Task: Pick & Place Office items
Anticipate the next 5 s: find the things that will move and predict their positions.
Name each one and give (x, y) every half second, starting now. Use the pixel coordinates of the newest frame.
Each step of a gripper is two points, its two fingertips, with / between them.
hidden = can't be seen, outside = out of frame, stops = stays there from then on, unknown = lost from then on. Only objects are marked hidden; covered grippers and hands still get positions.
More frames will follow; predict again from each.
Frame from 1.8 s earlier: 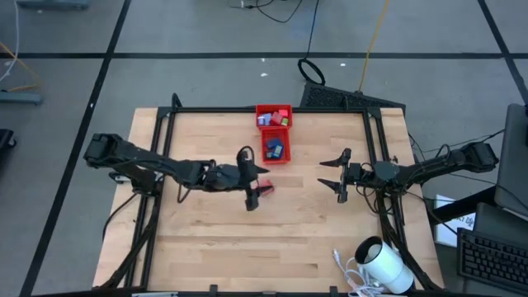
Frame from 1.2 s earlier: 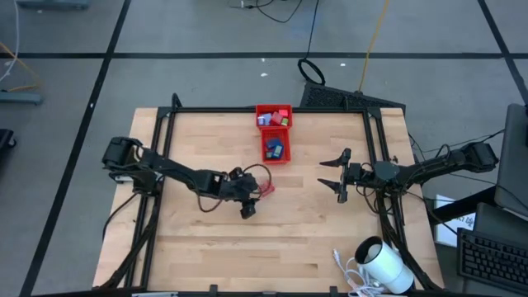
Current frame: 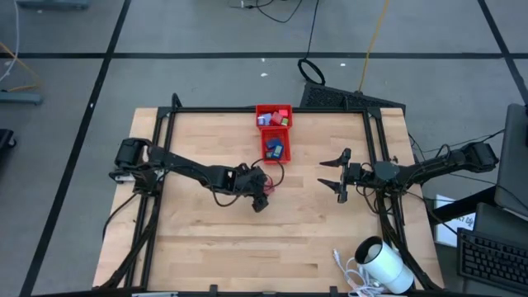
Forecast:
small red box: (266, 188) (266, 188) (267, 188) (267, 185) (265, 179) (263, 167) (265, 133) (267, 113) (270, 115) (273, 116) (275, 116)
robot's left gripper: (260, 179)/(268, 194) (262, 180)/(270, 194) (260, 183)/(268, 197) (259, 186)/(266, 195) (259, 185)/(265, 194) (264, 161)/(270, 171) (263, 131)/(270, 138) (265, 110)/(272, 114) (268, 111)/(276, 113) (269, 114)/(279, 116) (272, 113)/(281, 116)

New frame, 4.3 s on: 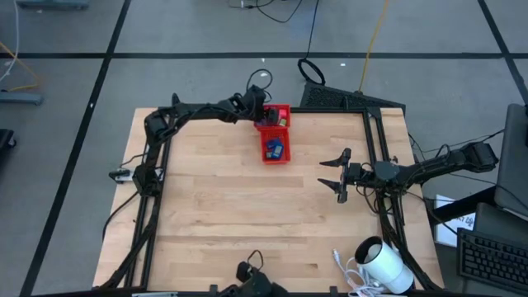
robot's left gripper: (266, 114)/(275, 116) (271, 113)/(281, 116) (276, 114)/(283, 117) (247, 145)/(252, 158) (246, 181)/(244, 195) (214, 163)/(211, 178) (197, 161)/(193, 177) (199, 161)/(195, 177) (204, 161)/(202, 176) (208, 163)/(207, 177) (207, 160)/(208, 175)

